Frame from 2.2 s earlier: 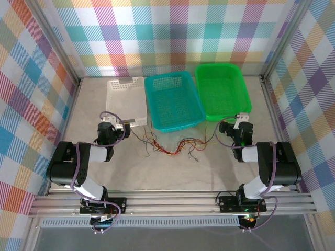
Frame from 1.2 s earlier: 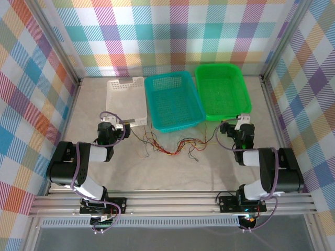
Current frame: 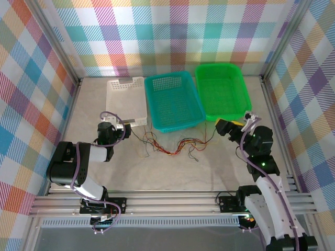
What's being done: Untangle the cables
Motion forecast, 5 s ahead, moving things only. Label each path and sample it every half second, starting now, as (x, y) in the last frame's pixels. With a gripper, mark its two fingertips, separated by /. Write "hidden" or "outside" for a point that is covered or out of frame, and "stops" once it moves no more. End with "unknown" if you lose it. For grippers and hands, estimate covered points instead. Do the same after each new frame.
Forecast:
red, black and yellow cable bundle: (174, 146) (174, 146) (174, 146) (174, 146) (174, 146) (174, 146) (172, 145) (172, 145) (177, 147) (181, 143) (178, 128)
yellow cable: (175, 147) (175, 147) (175, 147) (175, 147) (175, 147) (175, 147) (174, 147) (174, 147) (179, 148) (184, 144) (181, 130)
robot's left gripper: (109, 125)/(126, 125) (104, 119)/(122, 117) (94, 119)/(111, 110) (94, 134)/(108, 120) (103, 139)/(117, 126) (104, 139)/(118, 126) (104, 139)/(118, 126) (105, 139)/(119, 127) (112, 139)/(127, 128) (118, 137)/(132, 127) (125, 137)/(136, 133)
robot's right gripper: (218, 119)/(231, 122) (208, 127)/(222, 130) (196, 133)/(212, 136) (183, 145)/(201, 144) (173, 152)/(191, 154) (169, 148)/(182, 151) (174, 148)/(179, 149) (178, 149)/(178, 150) (184, 147)/(185, 147) (188, 143)/(189, 143) (185, 127)/(185, 127)

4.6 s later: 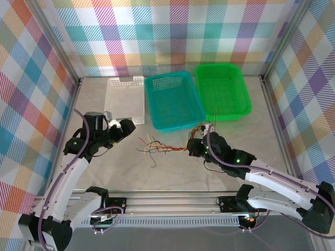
red, black and yellow cable bundle: (181, 142) (177, 125) (175, 118) (173, 112) (173, 115) (174, 119) (175, 123) (176, 128) (176, 132) (177, 137) (175, 140)
yellow cable: (184, 143) (181, 127) (179, 120) (177, 115) (176, 117) (176, 119) (175, 123) (174, 128) (174, 131) (174, 134) (172, 136)
robot's left gripper: (120, 137)/(133, 127) (126, 138)/(137, 134) (133, 143)/(143, 143) (141, 146)/(150, 144) (143, 137)/(149, 131) (139, 134)/(145, 126) (138, 130)/(141, 125) (138, 129)/(139, 128) (137, 128)/(137, 128) (140, 122)/(140, 122) (144, 124)/(144, 124)
robot's right gripper: (188, 142)/(188, 142) (184, 124)/(185, 124) (186, 117)/(186, 117) (188, 111)/(188, 111) (187, 115)/(187, 115) (190, 118)/(190, 119) (189, 126)/(189, 126) (189, 128)/(189, 129) (192, 132)/(192, 132) (190, 137)/(191, 137) (189, 141)/(193, 143)

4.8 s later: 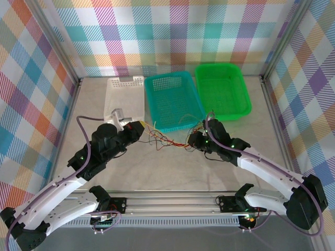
red, black and yellow cable bundle: (177, 140) (172, 142) (168, 143) (168, 143) (169, 143) (171, 141) (173, 139) (179, 139) (188, 143) (197, 146) (197, 146)
yellow cable: (174, 136) (170, 137) (167, 138) (167, 138) (167, 137) (167, 135) (167, 133) (163, 129) (153, 125) (143, 120) (128, 105)
robot's left gripper: (143, 123)/(143, 123) (145, 124)/(145, 124) (149, 126)/(149, 126) (149, 124)/(149, 124) (149, 124)/(149, 124) (150, 123)/(150, 123) (148, 123)/(148, 123) (124, 117)/(124, 117) (105, 108)/(105, 108) (77, 91)/(77, 91) (60, 67)/(60, 67)
robot's right gripper: (189, 139)/(191, 140) (189, 140)/(197, 144) (189, 139)/(196, 143) (179, 142)/(184, 144) (175, 149)/(181, 149) (173, 146)/(178, 144) (175, 145)/(176, 145) (195, 144)/(196, 144) (210, 147)/(211, 148) (215, 153)/(215, 153) (215, 153)/(215, 153)

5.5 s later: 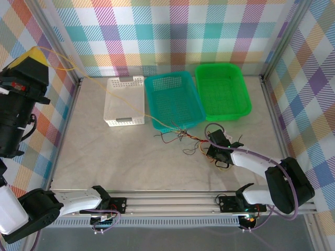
red, black and yellow cable bundle: (198, 143) (194, 148) (190, 151) (188, 153) stops
yellow cable: (107, 90) (129, 101) (146, 106) (158, 103) (165, 101) (167, 99) (167, 94) (167, 90) (169, 92) (173, 100) (176, 107)
robot's left gripper: (44, 49)/(44, 49) (102, 42)/(102, 42) (140, 60)/(140, 60) (150, 62)/(150, 62) (152, 64)/(152, 64) (142, 88)/(144, 88) (137, 112)/(150, 113) (119, 122)/(137, 124) (113, 128)/(132, 129) (114, 127)/(132, 129) (121, 129)/(139, 132)
robot's right gripper: (215, 152)/(216, 152) (208, 149)/(215, 151) (188, 136)/(201, 133) (168, 135)/(181, 125) (157, 130)/(169, 122) (171, 102)/(171, 102) (170, 78)/(171, 77) (168, 59)/(169, 58) (167, 75)/(168, 75) (168, 93)/(171, 92) (168, 93)/(180, 91)

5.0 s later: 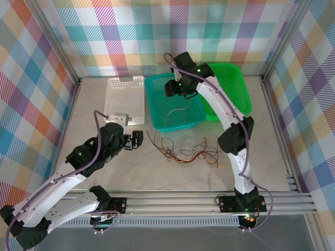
red, black and yellow cable bundle: (186, 153) (186, 153) (186, 153) (186, 152) (189, 150) (193, 148) (194, 147) (193, 148) stops
robot's left gripper: (121, 129)/(139, 132) (126, 130)/(143, 133) (128, 132)/(145, 135) (128, 132)/(145, 135) (132, 132)/(148, 135) (144, 143)/(159, 143) (168, 151)/(180, 152) (170, 152)/(179, 154) (159, 149)/(171, 152) (154, 157)/(165, 160) (154, 155)/(165, 158)
robot's right gripper: (168, 93)/(180, 91) (188, 130)/(201, 129) (188, 158)/(199, 159) (187, 157)/(195, 158) (190, 151)/(190, 151) (193, 145)/(193, 145) (188, 143)/(188, 143) (187, 144)/(187, 144) (187, 148)/(187, 148) stops

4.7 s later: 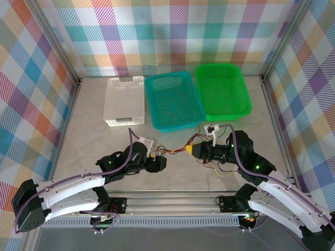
red, black and yellow cable bundle: (193, 150) (193, 151) (190, 151) (187, 150) (182, 150) (180, 152) (177, 155) (175, 152) (175, 149) stops
robot's left gripper: (154, 157)/(166, 160) (154, 154)/(163, 158) (156, 150)/(163, 152) (158, 151)/(158, 151) (157, 155)/(157, 155) (160, 156)/(160, 156) (159, 160)/(159, 160) (163, 153)/(163, 153) (164, 146)/(164, 146) stops
robot's right gripper: (187, 147)/(187, 147) (185, 148)/(185, 148) (184, 148)/(184, 148) (185, 148)/(185, 148) (193, 148)/(193, 148) (199, 146)/(199, 146) (198, 144)/(204, 146) (188, 153)/(193, 154) (186, 159)/(195, 157) (191, 156)/(201, 153) (191, 161)/(201, 159)

